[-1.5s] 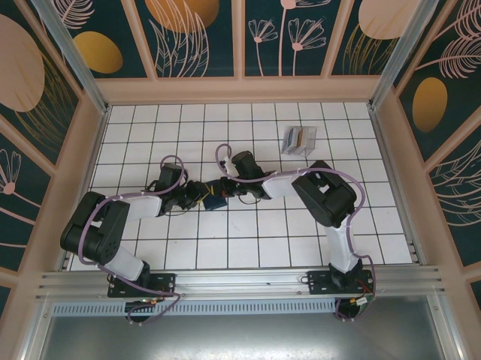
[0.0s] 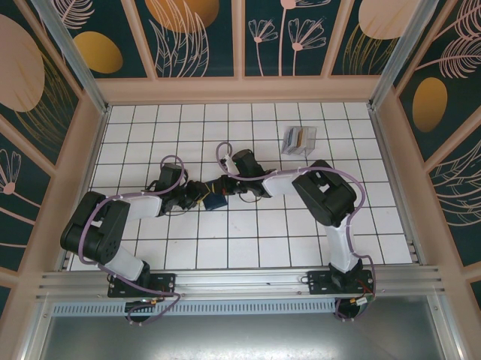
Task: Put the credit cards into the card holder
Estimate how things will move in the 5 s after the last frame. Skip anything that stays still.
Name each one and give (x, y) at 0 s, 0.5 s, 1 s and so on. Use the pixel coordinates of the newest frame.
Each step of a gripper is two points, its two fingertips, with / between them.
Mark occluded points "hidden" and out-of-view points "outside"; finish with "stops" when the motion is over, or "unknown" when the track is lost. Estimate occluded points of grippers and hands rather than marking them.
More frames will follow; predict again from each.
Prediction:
robot's left gripper: (204, 196)/(208, 192) (204, 196)/(208, 192) (204, 196)/(207, 192) (194, 195)/(197, 190) (184, 190)/(188, 184) (181, 189)/(186, 182) (178, 192)/(186, 184) (178, 192)/(186, 184) (178, 192)/(186, 184) (171, 193)/(187, 179) (135, 167)/(159, 158)
robot's right gripper: (213, 189)/(213, 189) (213, 190)/(213, 190) (212, 191)/(212, 191) (217, 193)/(217, 193) (222, 191)/(222, 191) (209, 178)/(212, 176) (225, 185)/(225, 185) (224, 190)/(224, 190) (223, 190)/(224, 190) (228, 184)/(231, 183) (280, 147)/(307, 147)

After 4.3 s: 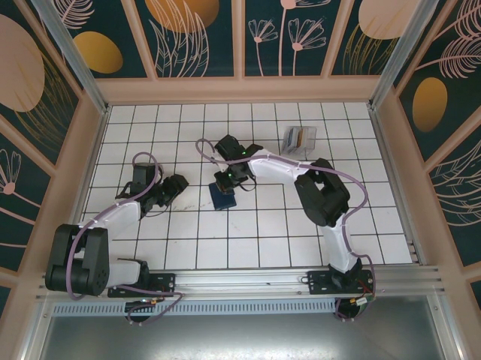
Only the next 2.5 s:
robot's left gripper: (178, 192)/(186, 184) (153, 169)/(173, 158) (120, 181)/(148, 174) (125, 167)/(153, 162) stops
robot's right gripper: (222, 187)/(222, 187) (243, 147)/(266, 140) (331, 152)/(357, 162) (332, 166)/(358, 174) (331, 162)/(356, 169) (330, 162)/(355, 169)

